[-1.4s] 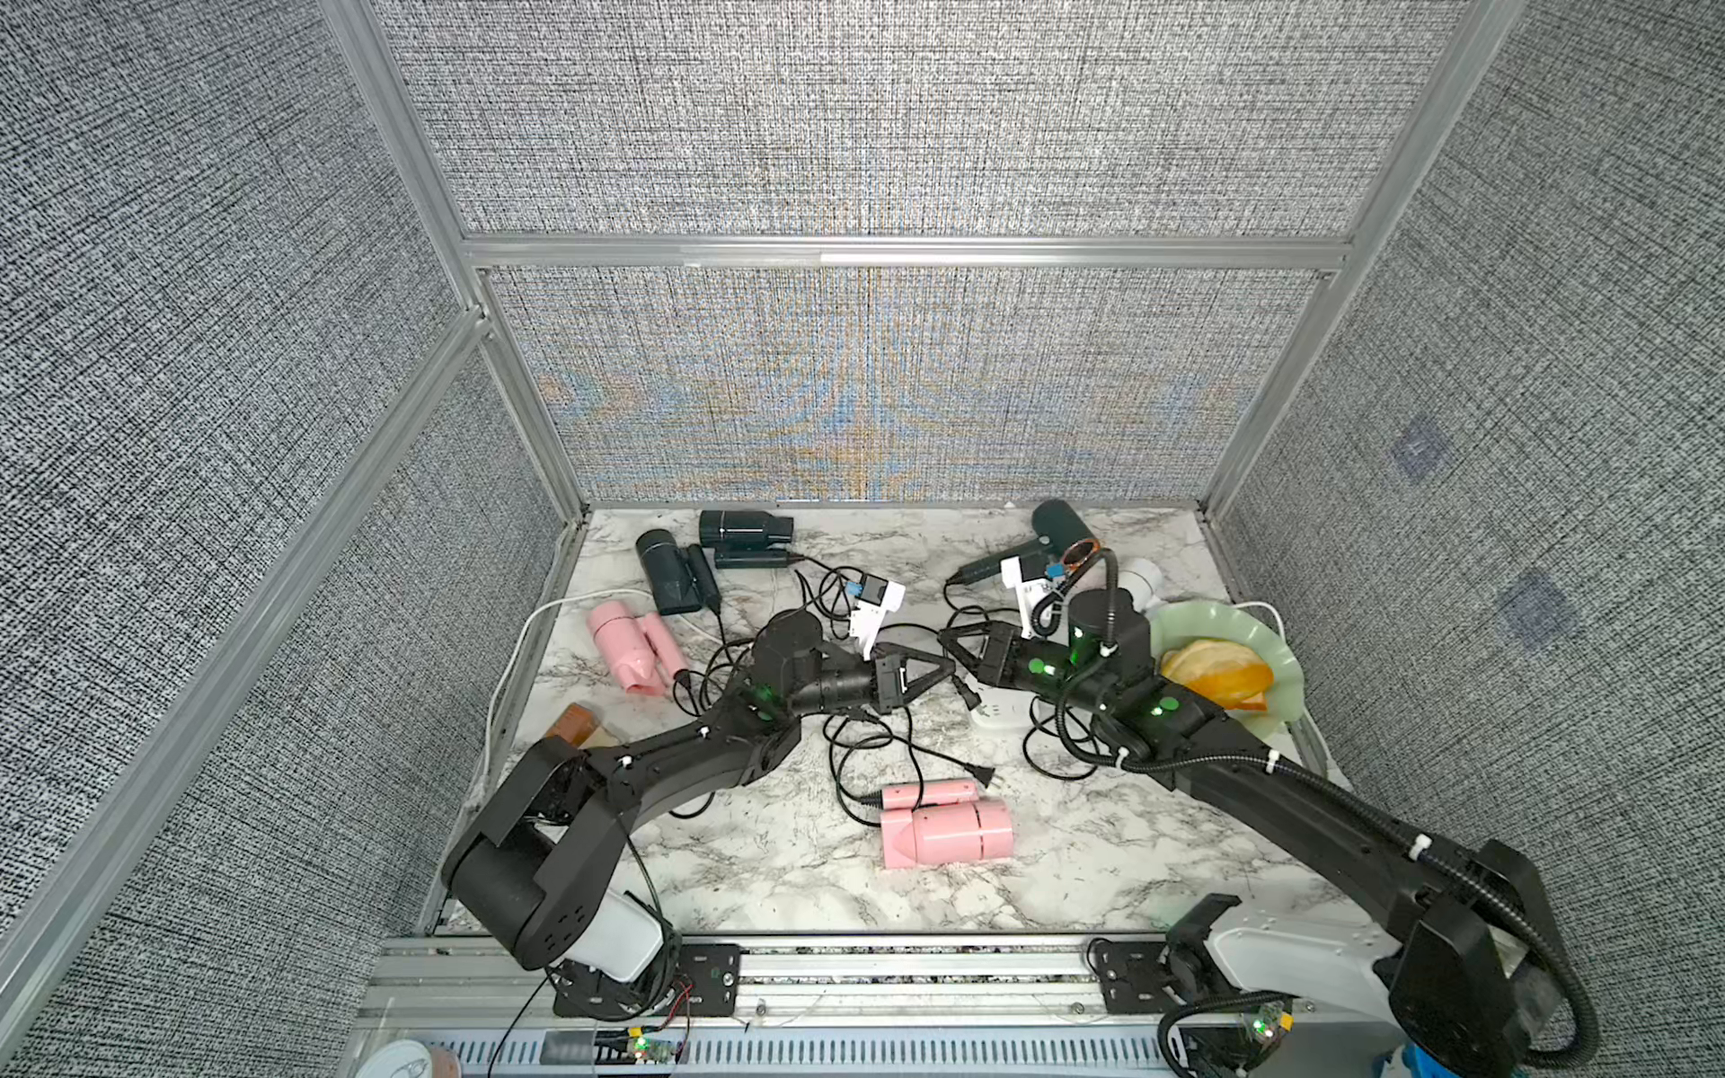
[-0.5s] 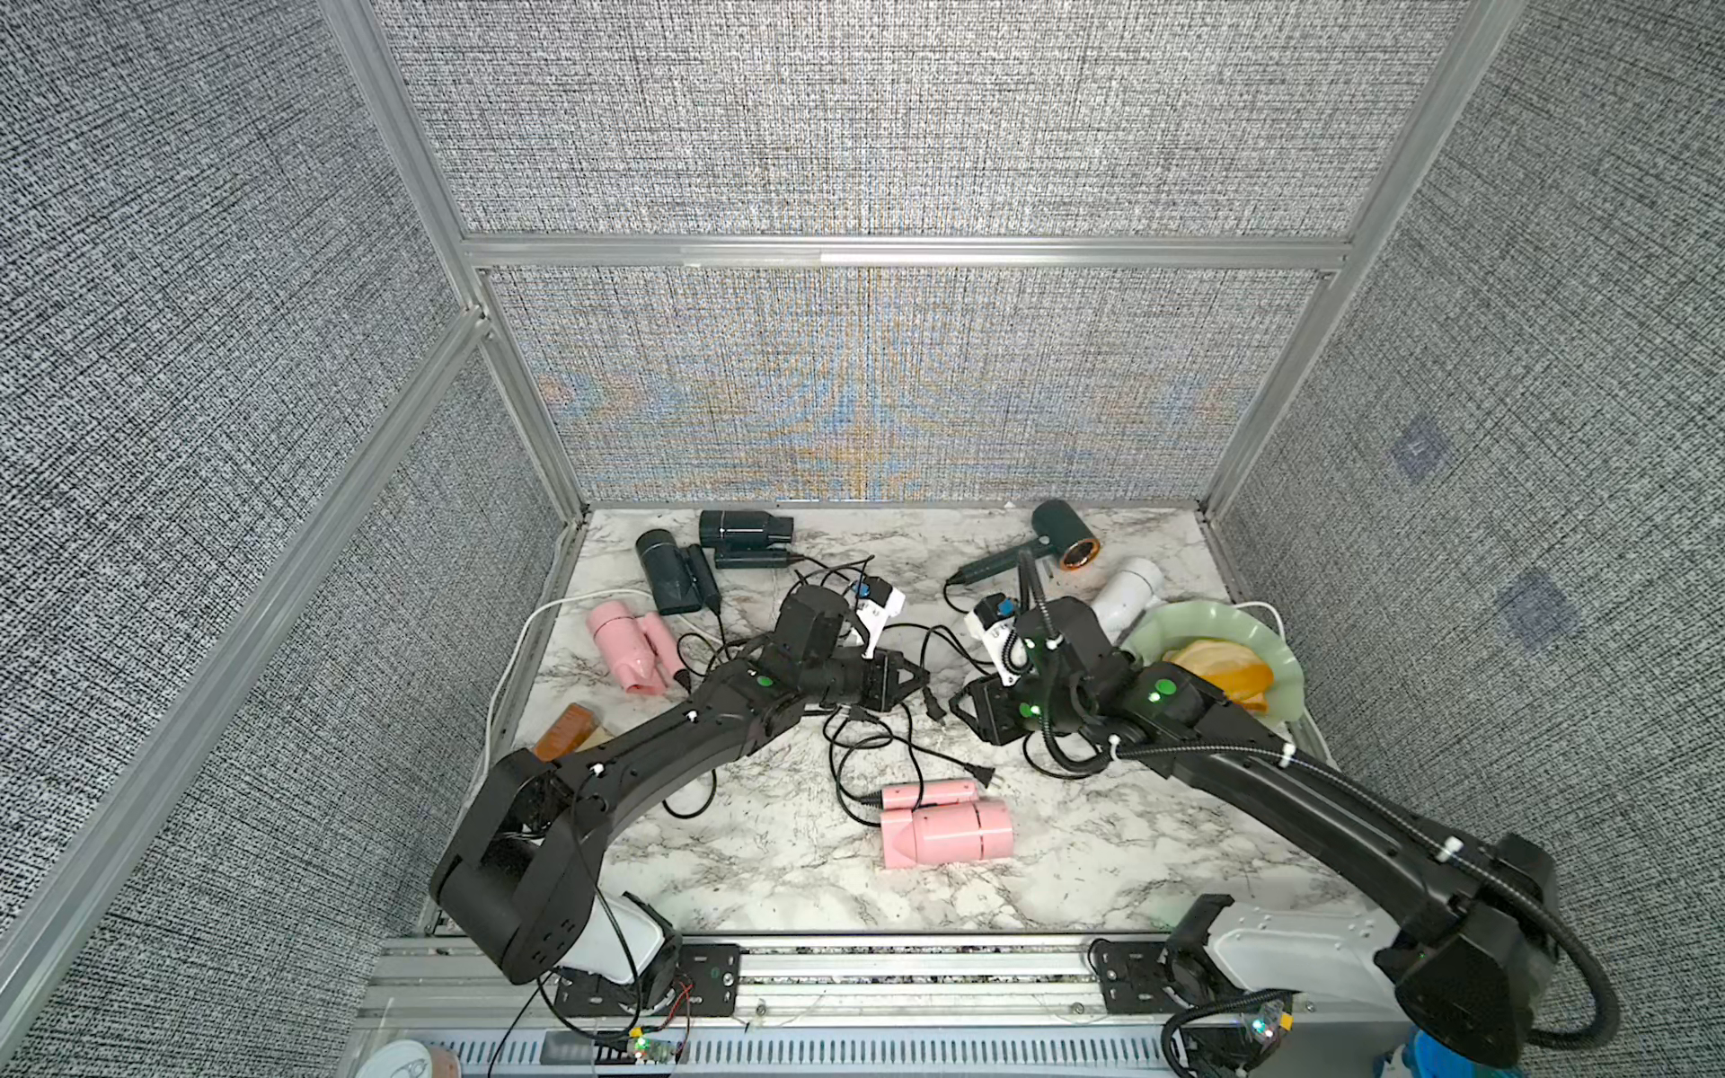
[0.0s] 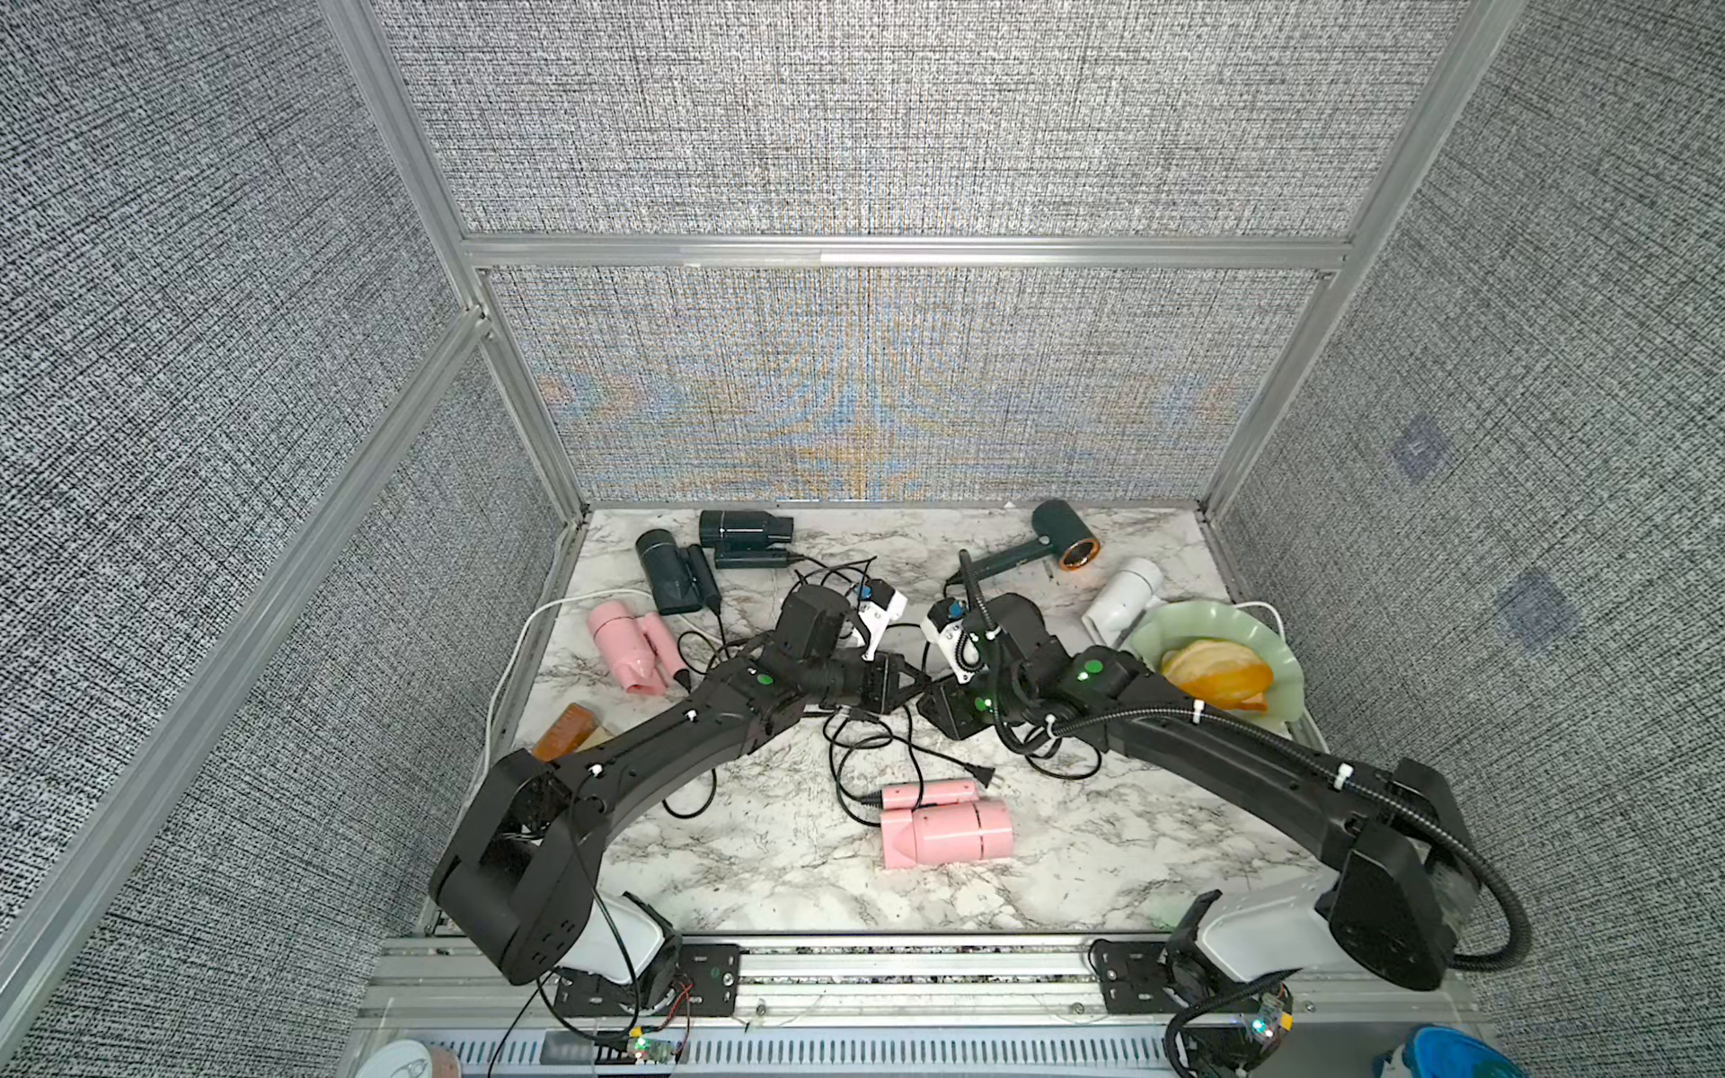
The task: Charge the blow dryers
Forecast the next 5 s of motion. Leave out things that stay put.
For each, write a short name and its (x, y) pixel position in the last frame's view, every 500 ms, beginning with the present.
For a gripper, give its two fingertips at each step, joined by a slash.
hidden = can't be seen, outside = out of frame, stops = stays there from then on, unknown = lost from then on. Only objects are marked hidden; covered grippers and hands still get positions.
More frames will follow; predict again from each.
right gripper: (916, 698)/(922, 711) (920, 690)/(925, 704) (924, 683)/(928, 696) (926, 674)/(928, 688) (918, 662)/(921, 676) stops

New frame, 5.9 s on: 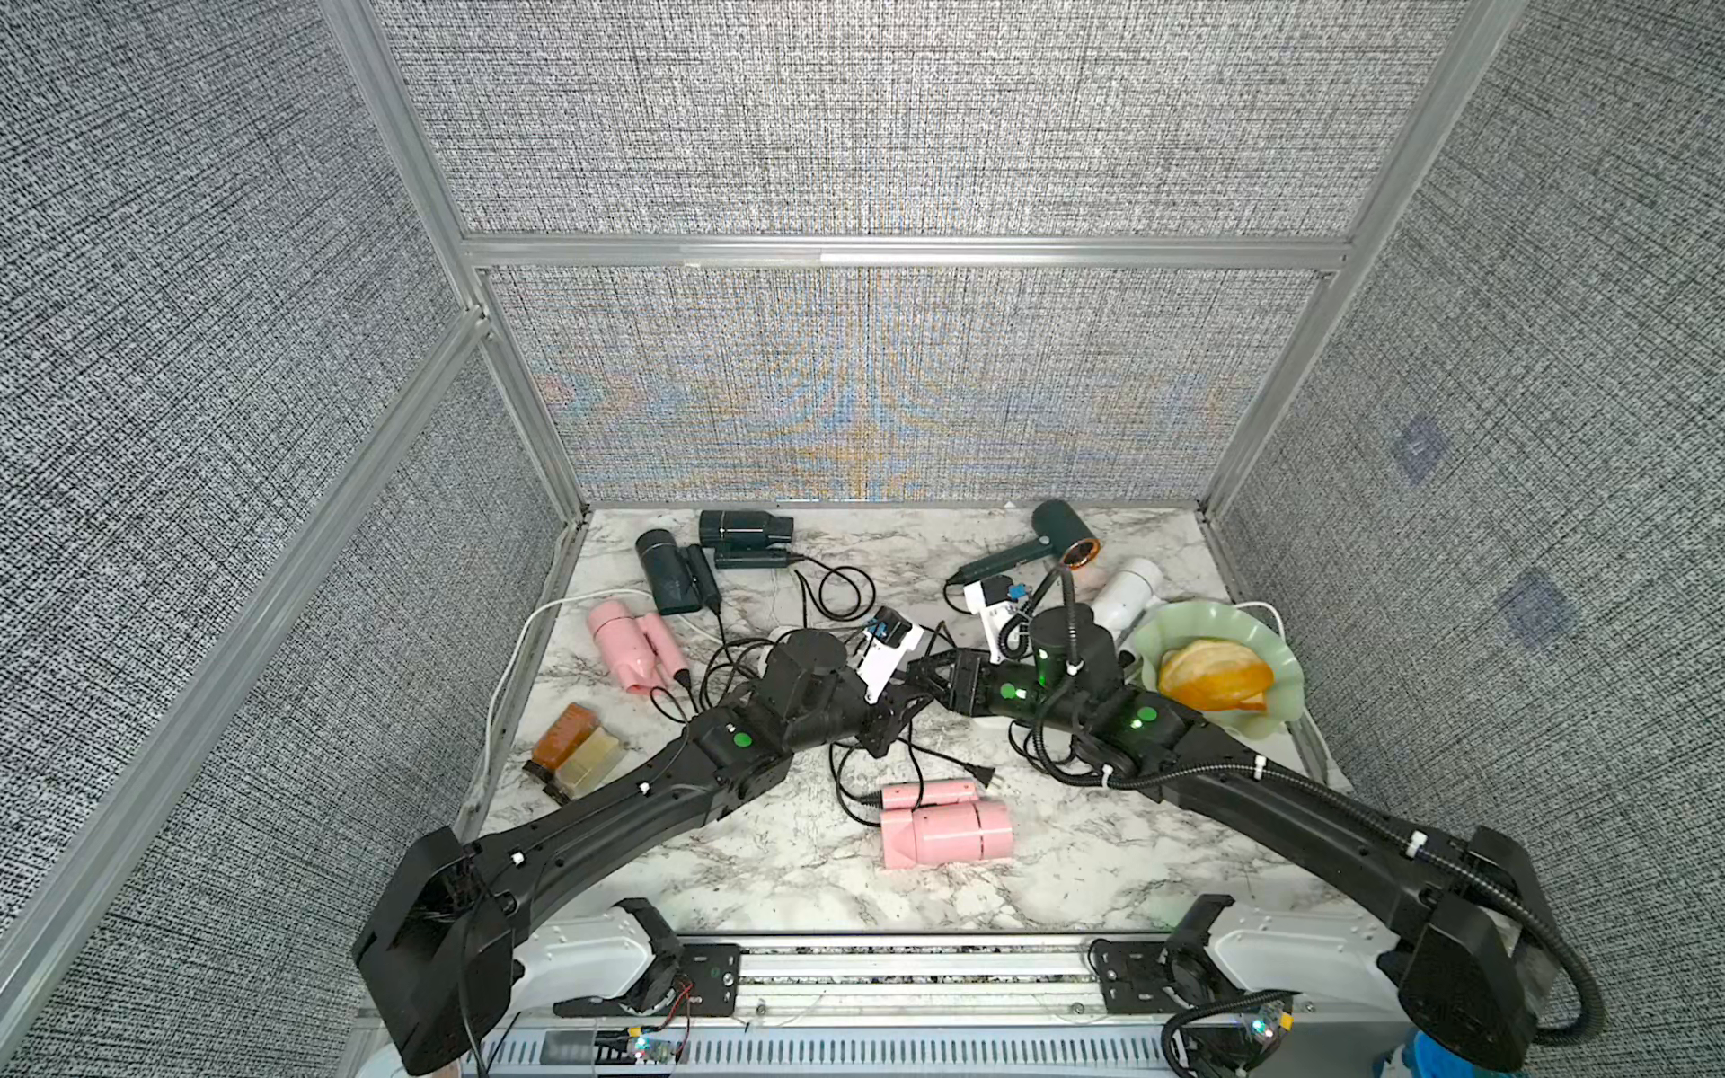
black plug of white dryer: (911, 695) (916, 695) (916, 698) (921, 683) (932, 661) (950, 628) (978, 619) (995, 631) (1004, 645) (1039, 651) (1091, 648)
left gripper: (927, 687)/(933, 698) (924, 687)/(933, 703) (924, 690)/(935, 709) (926, 697)/(940, 712) (942, 688)/(955, 701) (978, 655)/(985, 668) (1011, 630)/(1013, 647) (1010, 569)/(1010, 590) (972, 499)/(966, 526) (944, 476)/(932, 506) (959, 526)/(946, 549)
right gripper: (908, 666)/(911, 676) (933, 655)/(933, 666) (924, 674)/(927, 685) (935, 657)/(937, 668) (944, 632)/(946, 643) (951, 594)/(954, 605) (970, 592)/(973, 603) (988, 614)/(990, 625) (999, 636)/(1001, 647) (1042, 638)/(1045, 651) (1154, 641)/(1157, 659)

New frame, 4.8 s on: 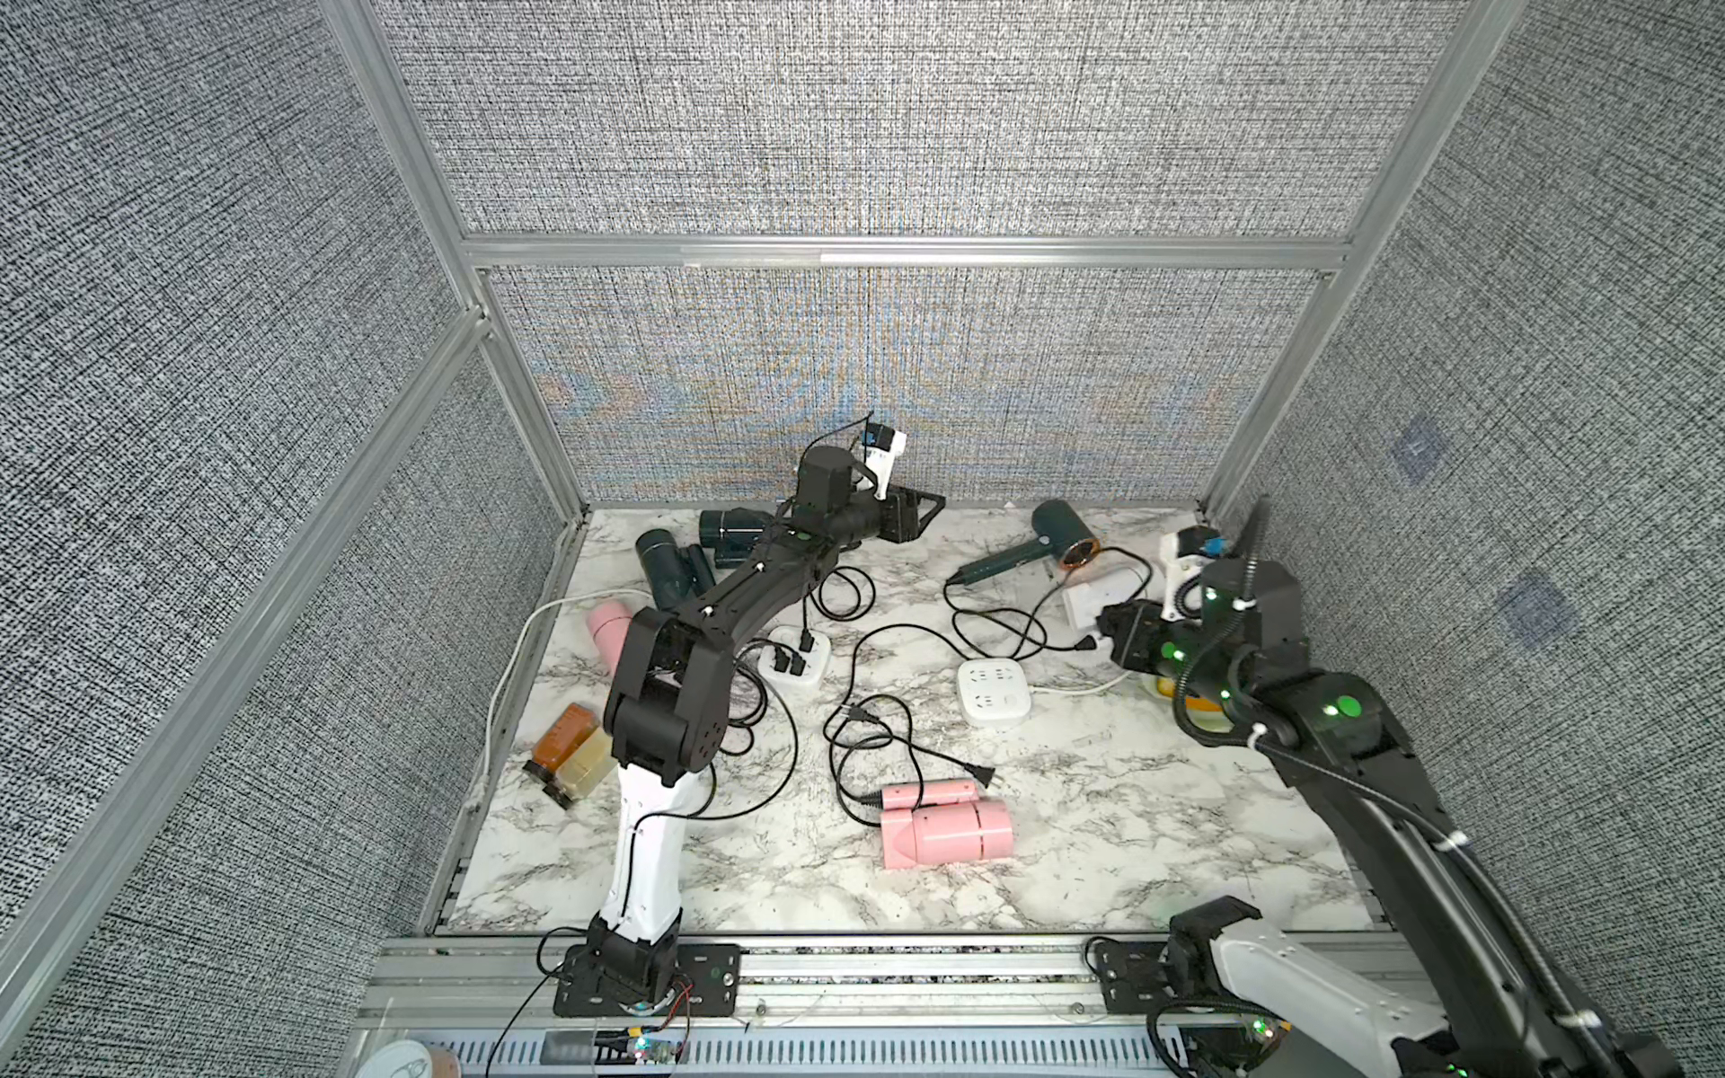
black plug of white dryer: (1081, 644) (1105, 655) (1135, 660) (1135, 660) (1135, 660) (1135, 660) hidden hidden hidden hidden hidden
left gripper: (946, 496)/(930, 520) (978, 571)/(970, 593) (961, 641)/(948, 660) (915, 676)/(902, 697) (888, 688)/(879, 710) (873, 697)/(862, 717) (855, 711)/(844, 730) (845, 725)/(834, 744) stops
right gripper: (1097, 620)/(1100, 636) (1240, 674)/(1243, 693) (1150, 702)/(1153, 721) (1089, 750)/(1095, 768) (1091, 750)/(1096, 769) (1086, 738)/(1090, 757) (1059, 720)/(1063, 739) (1030, 692)/(1035, 712) (1020, 674)/(1026, 695) stops

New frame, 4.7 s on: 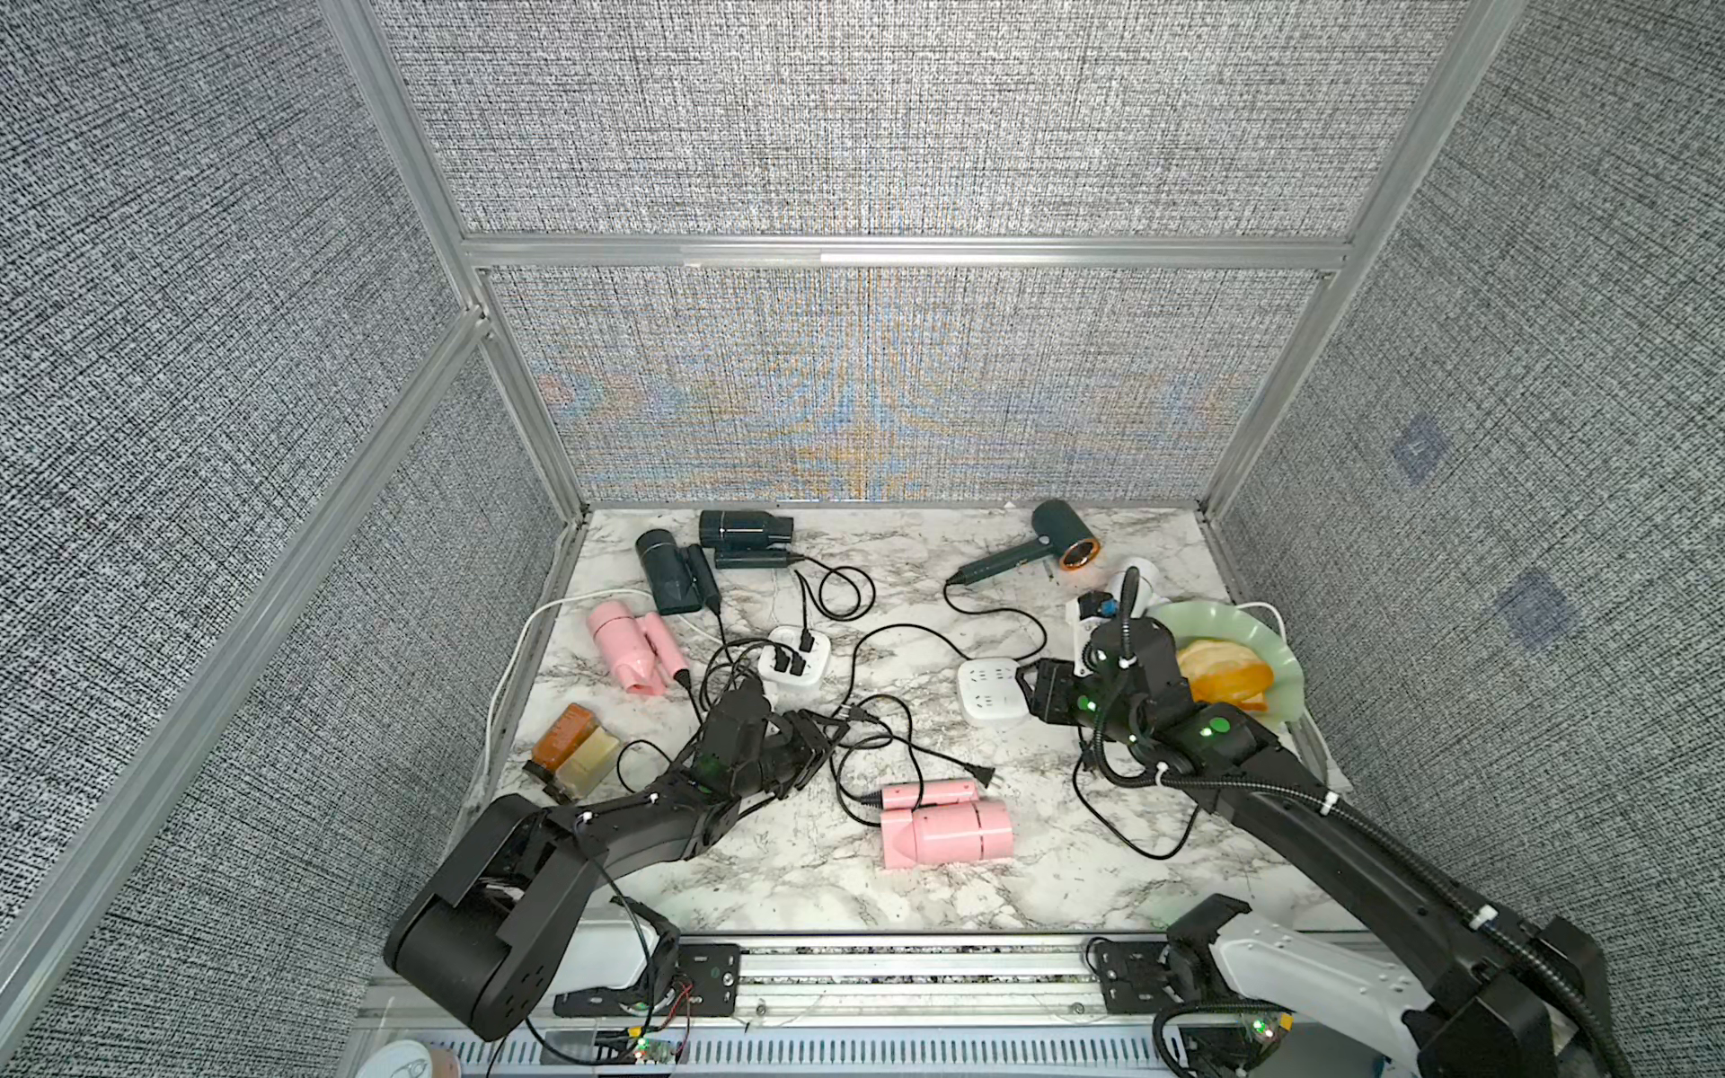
black plug of green dryer: (873, 738) (873, 738) (873, 738) (868, 714) (867, 700) (898, 689) (924, 679) stops
left gripper: (838, 728)/(827, 749) (838, 728)/(829, 744) (840, 724)/(834, 733) (849, 690)/(843, 698) (859, 658)/(854, 667) (884, 624)/(880, 632) (911, 609)/(908, 617) (925, 596)/(922, 604) stops
right gripper: (1016, 674)/(1024, 695) (1018, 676)/(1024, 697) (1017, 678)/(1024, 700) (1003, 685)/(1011, 706) (958, 700)/(968, 720) (916, 688)/(927, 707) stops

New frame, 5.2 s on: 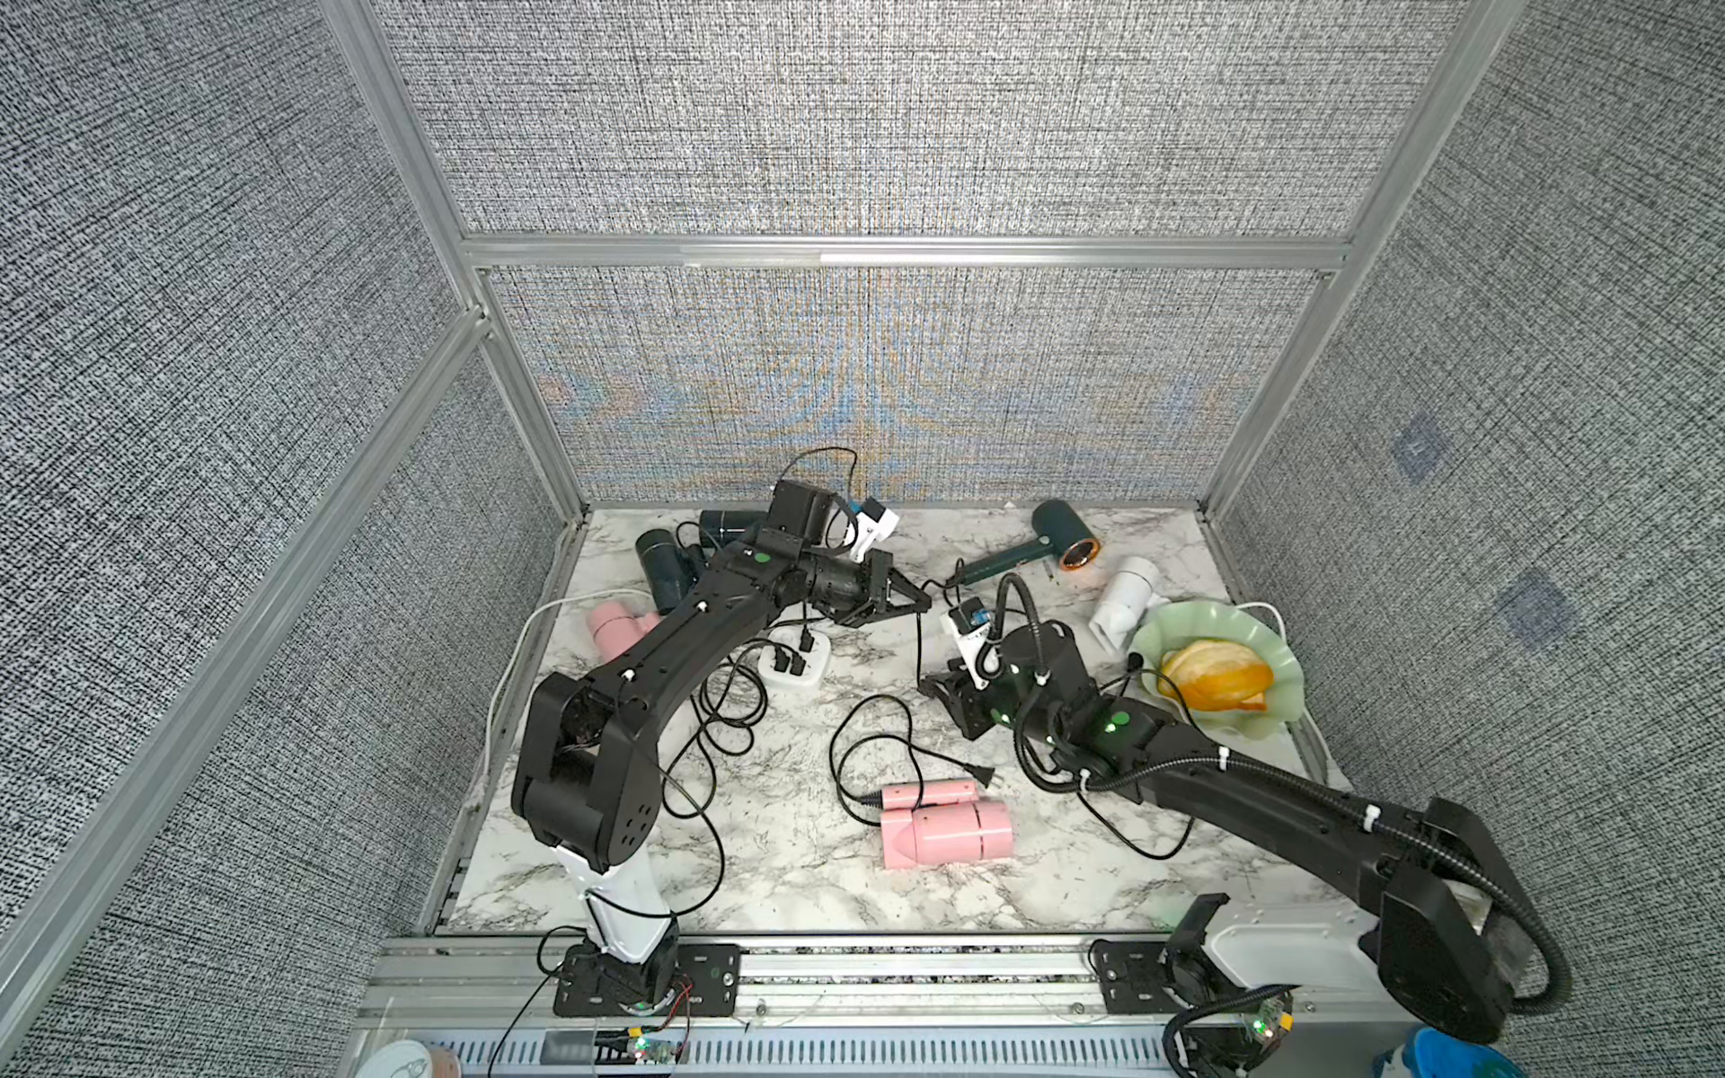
black plug of green dryer: (927, 687) (924, 674) (930, 668) (922, 668) (924, 675) (931, 687) (934, 683) (935, 678) (935, 684) (948, 676) (978, 660)
left gripper: (930, 598)/(927, 606) (930, 598)/(927, 606) (919, 617)/(919, 628) (930, 660)/(924, 676) (946, 638)/(940, 652) (957, 635)/(952, 647) (961, 629)/(957, 639) (961, 624)/(959, 632) (957, 627)/(954, 635) (950, 623)/(947, 634) (933, 625)/(930, 636)
right gripper: (924, 679)/(935, 695) (908, 647)/(914, 663) (930, 612)/(935, 620) (935, 604)/(938, 612) (940, 608)/(942, 616) (945, 611)/(948, 621) (950, 643)/(954, 655) (948, 675)/(954, 688) (924, 678)/(929, 691) (934, 666)/(940, 677) (965, 641)/(970, 652)

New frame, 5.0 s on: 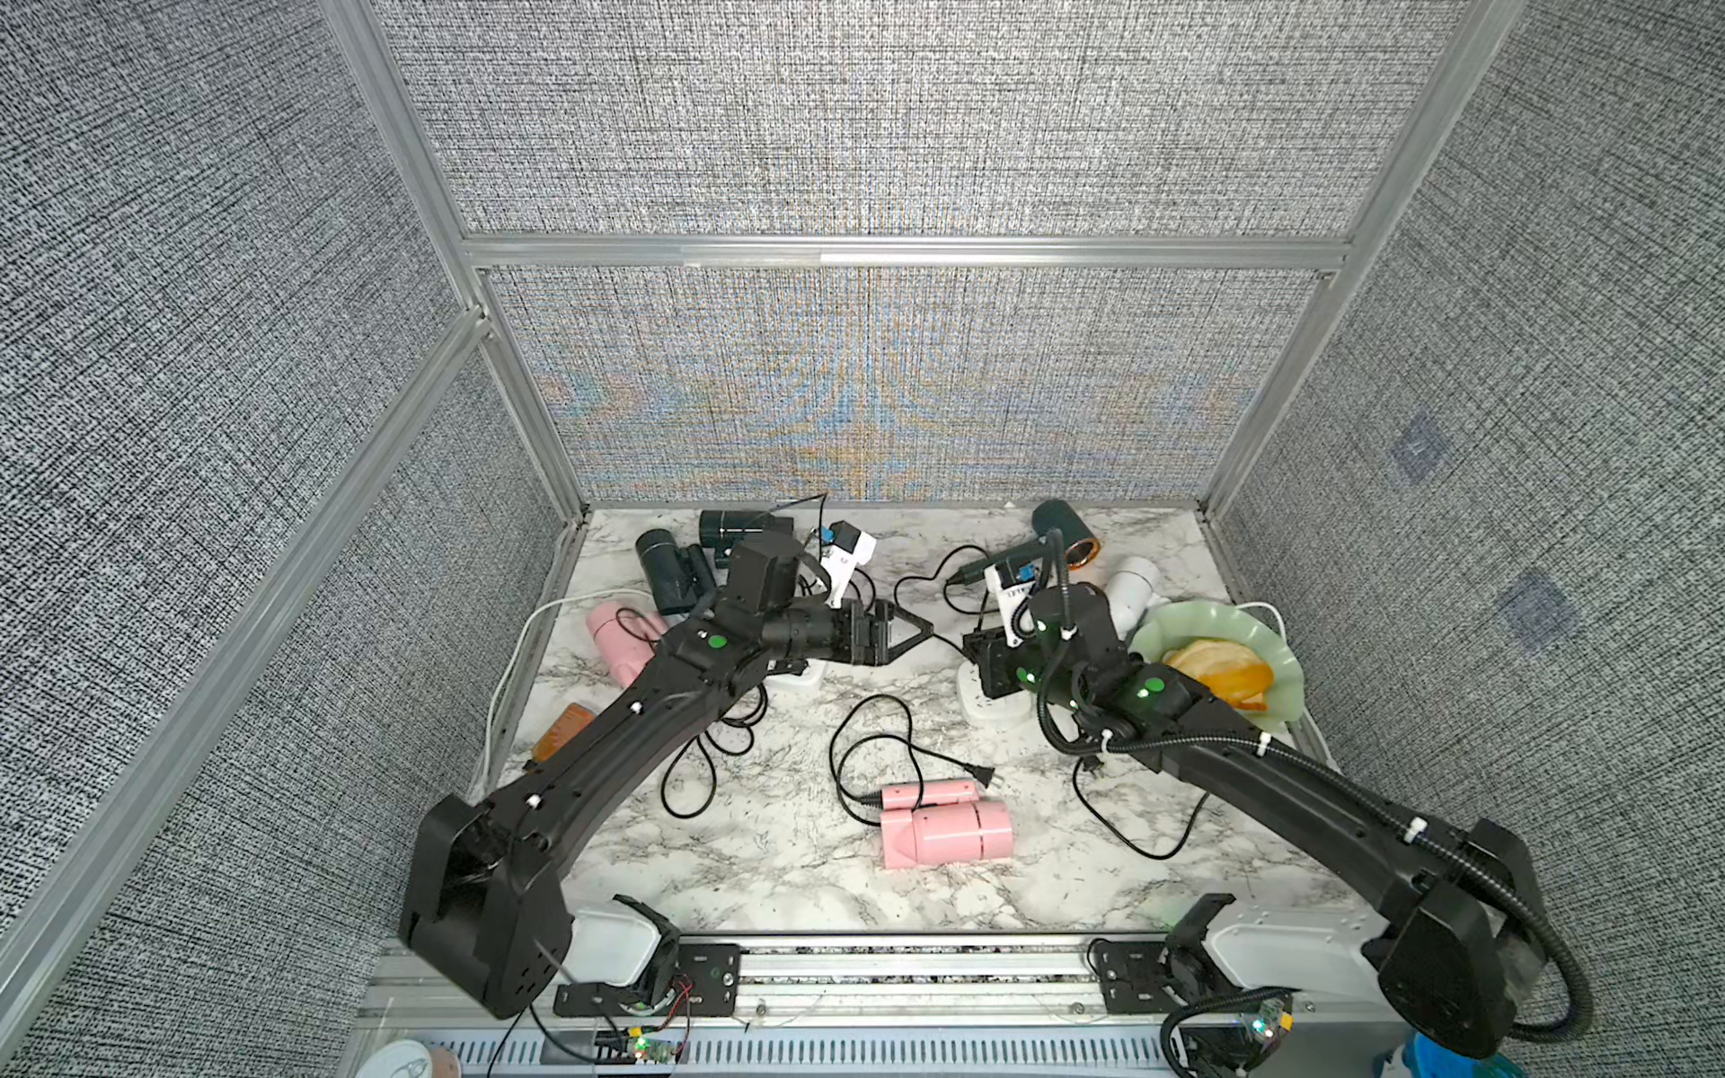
black plug of green dryer: (978, 660) (1005, 674) (992, 679) (988, 683) stops
left gripper: (933, 625)/(930, 636) (895, 679)/(889, 698) (898, 706)/(889, 730) (904, 704)/(896, 728) stops
right gripper: (965, 641)/(970, 652) (997, 660)/(1008, 668) (981, 674)/(997, 679) (979, 680)/(995, 686) (972, 688)/(989, 693) (964, 692)/(981, 697) (964, 698)/(980, 703) (960, 701)/(976, 706) (965, 693)/(978, 706) (962, 679)/(976, 701) (966, 671)/(976, 695)

